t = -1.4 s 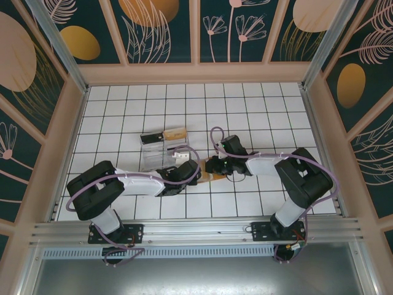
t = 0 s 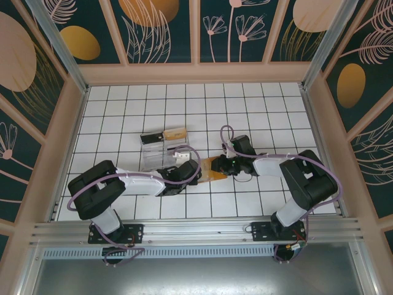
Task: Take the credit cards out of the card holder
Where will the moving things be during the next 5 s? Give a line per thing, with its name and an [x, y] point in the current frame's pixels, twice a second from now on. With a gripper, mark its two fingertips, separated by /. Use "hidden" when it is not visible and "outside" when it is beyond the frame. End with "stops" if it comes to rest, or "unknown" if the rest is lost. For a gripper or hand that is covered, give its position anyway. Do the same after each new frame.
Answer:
first gold credit card: [206, 168] [208, 168] [210, 167] [215, 165] [222, 162] [209, 151] [193, 139] [184, 136] hidden hidden hidden
robot's left gripper: [191, 172]/[191, 172] [191, 172]/[191, 172] [191, 172]/[192, 172] [191, 172]/[192, 172] [189, 170]/[194, 170] [179, 162]/[197, 160] [141, 154]/[161, 147] [134, 159]/[154, 152] stops
robot's right gripper: [210, 168]/[214, 169] [209, 168]/[212, 169] [213, 168]/[213, 168] [223, 168]/[223, 168] [226, 161]/[227, 161] [214, 151]/[214, 151] [199, 139]/[199, 139] [185, 130]/[185, 129] [185, 135]/[185, 134] [180, 137]/[180, 136] [179, 137]/[179, 137]

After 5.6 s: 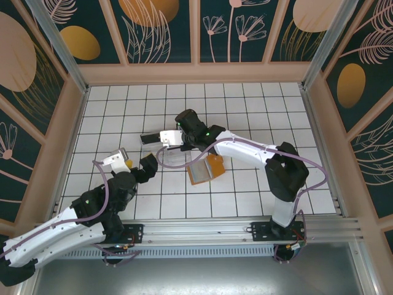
robot's left gripper: [132, 161]/[152, 155] [131, 162]/[151, 156] [131, 163]/[150, 156] [134, 163]/[154, 157] [156, 164]/[174, 161] [169, 168]/[186, 165] [180, 171]/[195, 169] [187, 169]/[202, 167] [190, 171]/[203, 169] [194, 176]/[206, 175] [196, 175]/[208, 174]
robot's right gripper: [178, 135]/[178, 135] [178, 137]/[178, 134] [178, 134]/[178, 128] [182, 130]/[184, 124] [200, 148]/[204, 146] [217, 162]/[221, 161] [221, 167]/[225, 166] [226, 173]/[231, 173] stops

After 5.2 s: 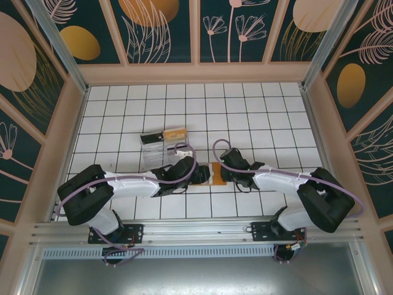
robot's left gripper: [195, 173]/[207, 171] [194, 173]/[206, 172] [195, 175]/[207, 174] [197, 175]/[213, 174] [197, 174]/[215, 173] [190, 169]/[205, 167] [186, 173]/[191, 173] [188, 174]/[191, 174] stops
robot's right gripper: [225, 171]/[229, 171] [225, 171]/[229, 171] [225, 172]/[229, 172] [225, 172]/[229, 172] [225, 172]/[229, 172] [225, 162]/[230, 162] [210, 166]/[213, 166] [208, 172]/[210, 172] [208, 174]/[210, 175] [208, 174]/[209, 174] [213, 174]/[214, 174]

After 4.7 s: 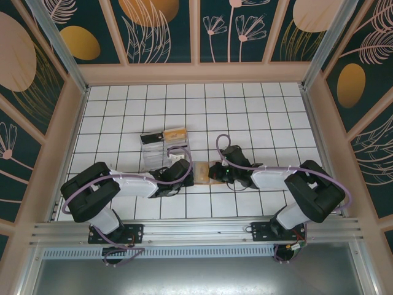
second gold credit card: [203, 173] [206, 173] [206, 173] [206, 173] [208, 172] [214, 171] [220, 167] [215, 155] [197, 143] [185, 136] hidden
robot's left gripper: [190, 175]/[191, 175] [190, 175]/[191, 175] [190, 175]/[191, 175] [190, 175]/[191, 175] [190, 175]/[191, 175] [190, 175]/[191, 175] [190, 175]/[191, 175] [174, 160]/[191, 157] [144, 162]/[161, 156] [138, 164]/[155, 158] [133, 166]/[151, 160]
robot's right gripper: [209, 174]/[209, 174] [214, 173]/[214, 174] [209, 169]/[211, 170] [208, 171]/[211, 172] [210, 172]/[210, 172] [218, 172]/[218, 172] [228, 168]/[228, 168] [220, 153]/[221, 153] [195, 140]/[196, 139] [183, 133]/[183, 133] [181, 135]/[181, 135]

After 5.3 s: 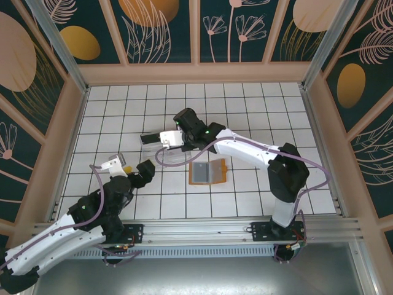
robot's left gripper: [131, 167]/[149, 161] [130, 168]/[149, 161] [131, 169]/[149, 162] [131, 170]/[149, 163] [131, 170]/[149, 163] [131, 170]/[149, 163] [138, 168]/[157, 163] [158, 164]/[175, 160] [177, 167]/[191, 165] [187, 170]/[198, 168] [191, 172]/[200, 171]
robot's right gripper: [180, 136]/[180, 135] [177, 134]/[177, 134] [177, 138]/[177, 137] [174, 135]/[173, 134] [174, 135]/[174, 133] [177, 135]/[177, 127] [189, 118]/[195, 110] [216, 129]/[223, 128] [218, 165]/[226, 165] [221, 172]/[228, 172] [221, 172]/[223, 172]

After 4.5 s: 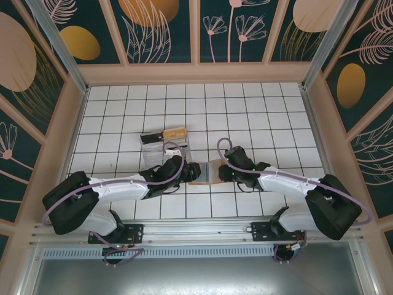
robot's left gripper: [188, 170]/[198, 168] [191, 173]/[200, 171] [191, 174]/[200, 173] [190, 174]/[198, 172] [192, 175]/[201, 173] [193, 173]/[210, 170] [191, 171]/[207, 169] [188, 169]/[192, 169] [189, 174]/[190, 174] stops
robot's right gripper: [221, 172]/[227, 172] [221, 172]/[223, 172] [221, 173]/[223, 173] [221, 173]/[223, 173] [221, 174]/[223, 174] [221, 174]/[222, 174] [221, 171]/[225, 171] [216, 167]/[220, 167] [206, 171]/[208, 171] stops

